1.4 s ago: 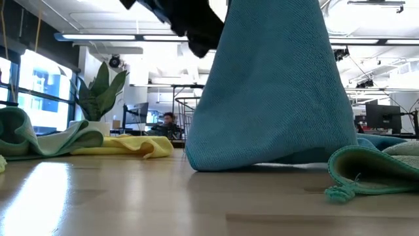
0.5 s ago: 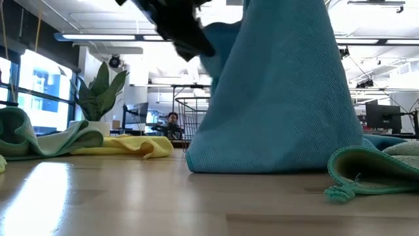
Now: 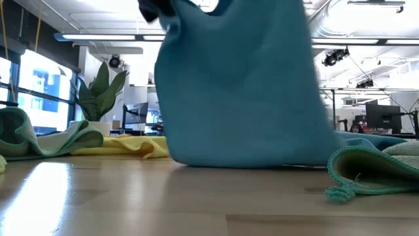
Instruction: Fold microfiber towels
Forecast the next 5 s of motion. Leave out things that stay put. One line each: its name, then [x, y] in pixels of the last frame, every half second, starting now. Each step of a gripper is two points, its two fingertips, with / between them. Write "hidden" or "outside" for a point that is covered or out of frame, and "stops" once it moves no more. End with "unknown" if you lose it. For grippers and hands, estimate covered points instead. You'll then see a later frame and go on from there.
blue microfiber towel: [241, 88] [229, 80] [218, 72] [208, 66] [204, 69] [200, 72] [211, 79] [206, 75] [200, 70] [194, 78] [196, 80]
robot's left gripper: [172, 13]/[172, 13] outside outside outside outside outside outside outside outside outside outside

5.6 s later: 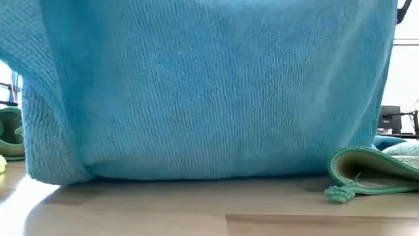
blue microfiber towel: [206, 88] [223, 113] [235, 134] [231, 139] [228, 145] [227, 150] [228, 154] [229, 156] [230, 156] stops
robot's left gripper: outside [120, 68]/[120, 68] [127, 101]/[127, 101] [150, 110]/[150, 110] [165, 110]/[165, 110] [155, 129]/[155, 129] [158, 128]/[153, 130] [146, 121]/[139, 123] [133, 118]/[122, 117] [198, 95]/[191, 90] [125, 150]/[110, 152]
robot's right gripper: outside [346, 58]/[346, 58] [302, 78]/[302, 79] [291, 121]/[292, 121] [305, 124]/[306, 124] [294, 124]/[295, 124] [290, 123]/[300, 124] [260, 125]/[270, 130] [261, 153]/[272, 154] [285, 162]/[295, 160] [286, 162]/[295, 160]

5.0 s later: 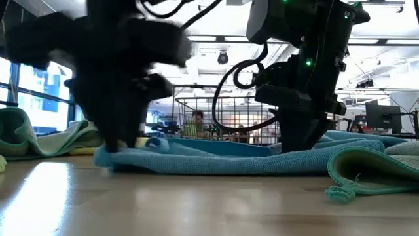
robot's left gripper: [125, 150]/[110, 152] [115, 131]/[99, 131] [183, 134]/[178, 138] [131, 139]/[121, 143] [170, 94]/[166, 93] [183, 63]/[178, 59] [177, 57]/[171, 52] stops
robot's right gripper: [286, 162]/[295, 160] [287, 163]/[295, 160] [289, 164]/[298, 162] [291, 165]/[300, 162] [313, 138]/[322, 135] [300, 127]/[298, 122] [296, 138]/[294, 134] [292, 145]/[293, 141] [291, 147]/[291, 147] [290, 121]/[291, 122] [295, 137]/[290, 134]

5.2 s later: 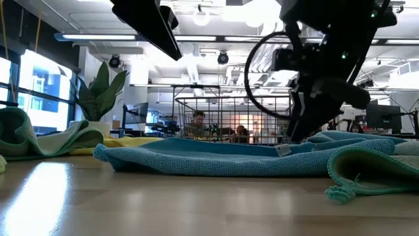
blue microfiber towel: [240, 158] [240, 158] [241, 157] [246, 153] [252, 155] [252, 155] [252, 155] [252, 155] [252, 155] [257, 155] [263, 154]
green-edged microfiber towel: [383, 172] [383, 172] [383, 172] [383, 172] [383, 172] [383, 172] [383, 172] [383, 172] [383, 172] [390, 173] [400, 174]
robot's left gripper: [179, 58]/[174, 54] [179, 58]/[175, 54] [179, 58]/[175, 54] [179, 58]/[175, 54] [180, 57]/[176, 52] [182, 88]/[177, 84] [183, 96]/[178, 92] [180, 133]/[174, 135] [180, 140]/[175, 141] [167, 159]/[161, 161] [169, 158]/[163, 160]
robot's right gripper: [292, 143]/[288, 138] [291, 155]/[287, 149] [297, 159]/[297, 159] [306, 129]/[306, 129] [302, 128]/[302, 128] [310, 107]/[317, 113] [357, 104]/[382, 118] [348, 141]/[379, 156] [354, 134]/[384, 148] [341, 145]/[372, 160] [356, 155]/[367, 161]

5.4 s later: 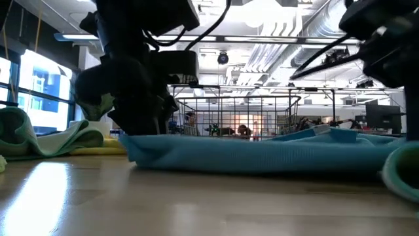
robot's left gripper: [167, 159]/[162, 161] [168, 160]/[163, 161] [189, 113]/[182, 106] [202, 65]/[198, 43] [150, 58]/[143, 28] [135, 74]/[126, 48] [131, 79]/[120, 56] [212, 61]/[214, 43] [292, 15]/outside [375, 37]/outside [386, 103]/outside
robot's right gripper: outside outside outside [318, 108]/[326, 118] [242, 115]/[251, 124] [221, 150]/[231, 157] [206, 135]/[216, 142] [271, 46]/[277, 61] [325, 13]/[329, 34] [333, 16]/[336, 37] [334, 19]/[337, 39]

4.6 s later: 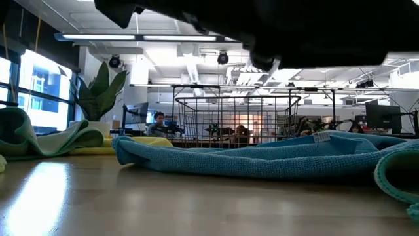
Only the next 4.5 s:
blue microfiber towel: [263, 158] [263, 158] [265, 159] [266, 159] [266, 159] [267, 158] [254, 150] [239, 140] [191, 138] [148, 131]
green-edged microfiber towel: [403, 178] [403, 178] [395, 192] [396, 191] [399, 187] [403, 182] [403, 181] [402, 179] [398, 182] [397, 183]
robot's left gripper: [385, 52]/outside [382, 106]/outside [356, 164]/[387, 183] [363, 147]/[397, 158] [358, 149]/[386, 159] [397, 163]/[399, 163] [358, 115]/[358, 115] [271, 115]/[271, 115] [184, 102]/[184, 102] [137, 79]/[137, 79]
robot's right gripper: [333, 17]/[337, 37] [333, 19]/[336, 38] [332, 19]/[336, 39] [329, 19]/[333, 38] [328, 19]/[332, 38] [328, 19]/[332, 38] [336, 31]/[339, 47] [349, 40]/[349, 55] [330, 74]/[331, 83] [269, 70]/[274, 81]

